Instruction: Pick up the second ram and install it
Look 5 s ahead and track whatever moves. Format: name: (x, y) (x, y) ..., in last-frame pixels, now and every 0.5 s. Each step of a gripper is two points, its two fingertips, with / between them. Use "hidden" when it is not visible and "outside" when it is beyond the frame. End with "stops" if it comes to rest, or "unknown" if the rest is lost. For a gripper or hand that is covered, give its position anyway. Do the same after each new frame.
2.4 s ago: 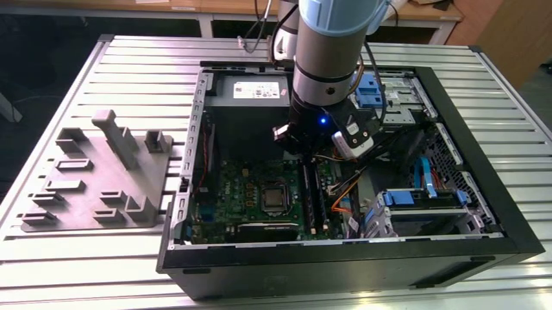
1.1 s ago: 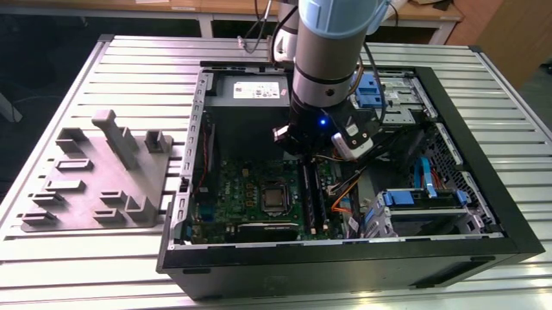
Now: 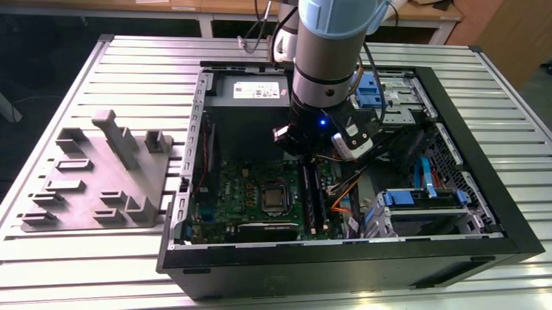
gripper: (306, 164)/(306, 164) (306, 163)/(306, 163) (307, 159)/(307, 159) (308, 157)/(308, 157) (308, 157)/(308, 157) (308, 158)/(308, 158) (309, 162)/(308, 162) (309, 166)/(309, 166) (310, 170)/(310, 170) (311, 175)/(310, 175) (311, 180)/(311, 180)

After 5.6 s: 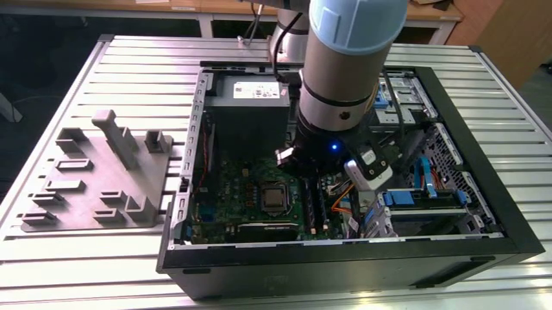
gripper: (312, 186)/(312, 186) (313, 190)/(313, 190) (313, 193)/(313, 193) (313, 194)/(313, 194) (313, 195)/(313, 195) (314, 196)/(313, 196) (313, 197)/(313, 197) (313, 199)/(313, 199) (314, 201)/(313, 201) stops

